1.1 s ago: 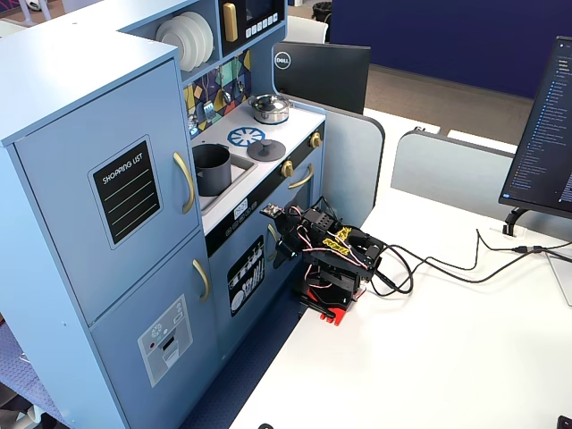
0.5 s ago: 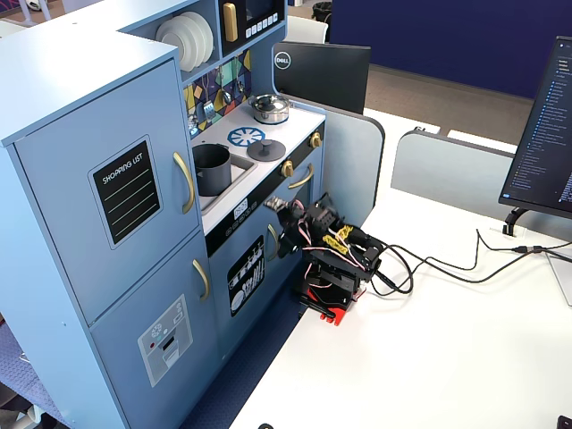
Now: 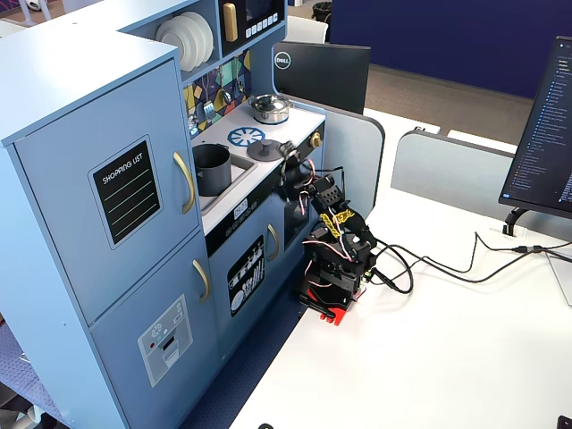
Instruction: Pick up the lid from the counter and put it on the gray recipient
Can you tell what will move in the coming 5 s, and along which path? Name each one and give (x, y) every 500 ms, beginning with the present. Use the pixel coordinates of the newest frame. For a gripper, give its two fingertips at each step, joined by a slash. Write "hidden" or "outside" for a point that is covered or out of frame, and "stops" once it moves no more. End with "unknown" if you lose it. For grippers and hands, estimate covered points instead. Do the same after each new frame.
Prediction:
gray round lid: (266, 150) (266, 150) (266, 150) (266, 150) (266, 150) (266, 150) (267, 150) (254, 144) (233, 135) (215, 148) (212, 153)
black robot gripper: (278, 195)/(275, 189) (267, 164)/(268, 157) (259, 155)/(265, 149) (256, 149)/(265, 145) (254, 147)/(265, 143) (256, 148)/(266, 143) (260, 148)/(266, 144) (248, 142)/(253, 138) (228, 132)/(231, 128) (210, 145)/(214, 140) (204, 152)/(211, 145)

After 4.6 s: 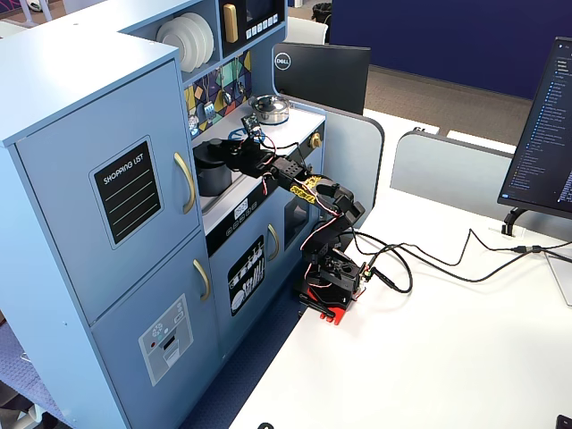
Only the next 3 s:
black robot gripper: (206, 148)/(211, 143) (204, 153)/(211, 145) (201, 159)/(211, 147) (211, 172)/(220, 158) (255, 220)/(255, 211) (271, 257)/(272, 251) (277, 264)/(278, 260)

